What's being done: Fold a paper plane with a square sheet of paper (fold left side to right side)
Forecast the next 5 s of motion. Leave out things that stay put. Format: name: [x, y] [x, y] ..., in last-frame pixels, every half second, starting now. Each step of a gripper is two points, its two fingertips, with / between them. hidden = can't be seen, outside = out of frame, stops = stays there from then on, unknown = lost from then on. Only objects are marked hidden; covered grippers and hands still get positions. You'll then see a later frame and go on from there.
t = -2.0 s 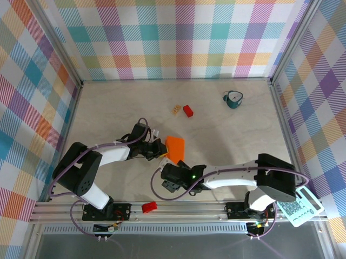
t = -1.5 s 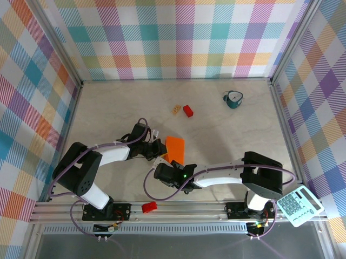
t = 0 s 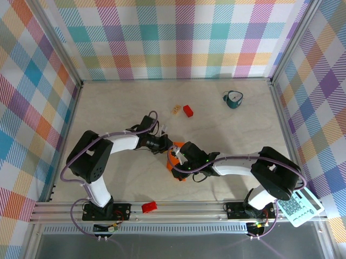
robot's left gripper: [173, 149]/[174, 149] [175, 152]/[175, 152] [175, 152]/[175, 152] [175, 152]/[175, 152] [175, 152]/[175, 152] [175, 152]/[175, 152] [175, 152]/[175, 152] [174, 152]/[175, 152] [171, 150]/[172, 150] [166, 151]/[167, 151] [173, 162]/[174, 161]
robot's right gripper: [173, 173]/[173, 173] [174, 172]/[175, 172] [179, 169]/[179, 169] [182, 168]/[182, 168] [183, 166]/[183, 166] [184, 166]/[185, 166] [185, 166]/[185, 166] [185, 166]/[185, 166] [183, 167]/[184, 167] [181, 167]/[181, 167] [180, 167]/[180, 167]

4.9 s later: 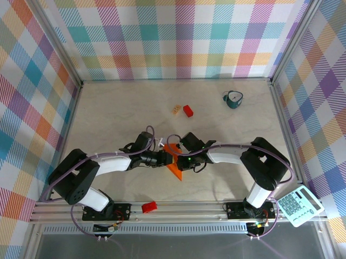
robot's right gripper: [180, 167]/[180, 167] [179, 167]/[179, 167] [179, 167]/[179, 167] [183, 166]/[186, 165] [178, 166]/[178, 166] [175, 175]/[175, 175] [177, 178]/[177, 178] [178, 179]/[178, 179] [182, 182]/[182, 182] [178, 176]/[178, 176] [179, 177]/[179, 177]

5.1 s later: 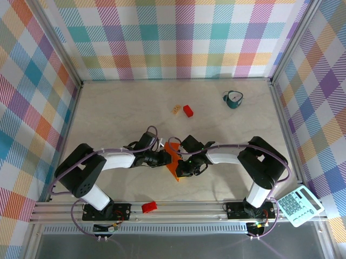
robot's left gripper: [170, 162]/[172, 161] [169, 166]/[171, 166] [173, 169]/[174, 168] [171, 168]/[172, 168] [163, 159]/[164, 158] [161, 153]/[161, 153] [172, 161]/[173, 161] stops
robot's right gripper: [179, 177]/[179, 177] [179, 177]/[180, 177] [180, 177]/[180, 177] [181, 177]/[181, 177] [181, 176]/[181, 176] [183, 175]/[183, 175] [184, 174]/[184, 174] [184, 174]/[184, 174] [183, 168]/[183, 168] [179, 171]/[179, 171] [179, 171]/[179, 171]

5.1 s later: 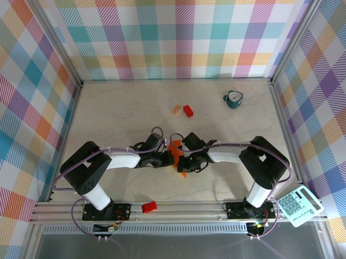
robot's left gripper: [173, 162]/[173, 162] [173, 162]/[174, 162] [166, 152]/[171, 151] [157, 144]/[164, 143] [160, 146]/[166, 145] [166, 146]/[169, 145] stops
robot's right gripper: [179, 172]/[179, 172] [188, 178]/[188, 178] [185, 163]/[192, 162] [179, 160]/[185, 158] [181, 158]/[184, 157] [182, 157]/[185, 156] [186, 155]/[193, 153] [170, 169]/[179, 163] [172, 169]/[179, 163] [174, 168]/[179, 164] [177, 166]/[177, 166]

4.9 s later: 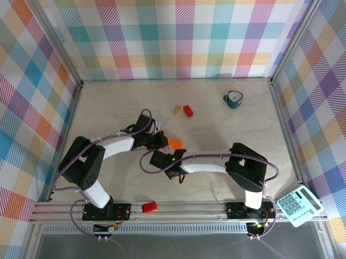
robot's left gripper: [168, 144]/[168, 144] [156, 137]/[160, 136] [152, 144]/[156, 142] [163, 150]/[167, 149] [169, 157]/[174, 155] stops
robot's right gripper: [176, 166]/[177, 166] [182, 167]/[182, 167] [183, 169]/[183, 169] [179, 169]/[179, 169] [179, 169]/[179, 169] [178, 170]/[179, 169] [180, 162]/[184, 161] [180, 165]/[184, 165] [177, 173]/[181, 173] [177, 175]/[181, 175] [177, 177]/[181, 177]

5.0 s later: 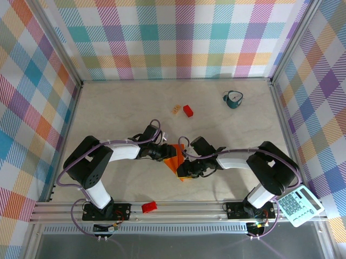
robot's right gripper: [177, 177]/[181, 177] [178, 178]/[182, 178] [179, 177]/[183, 177] [177, 176]/[181, 176] [178, 175]/[182, 175] [177, 165]/[182, 165] [174, 164]/[178, 164] [177, 164]/[178, 164] [181, 164]/[181, 164] stops

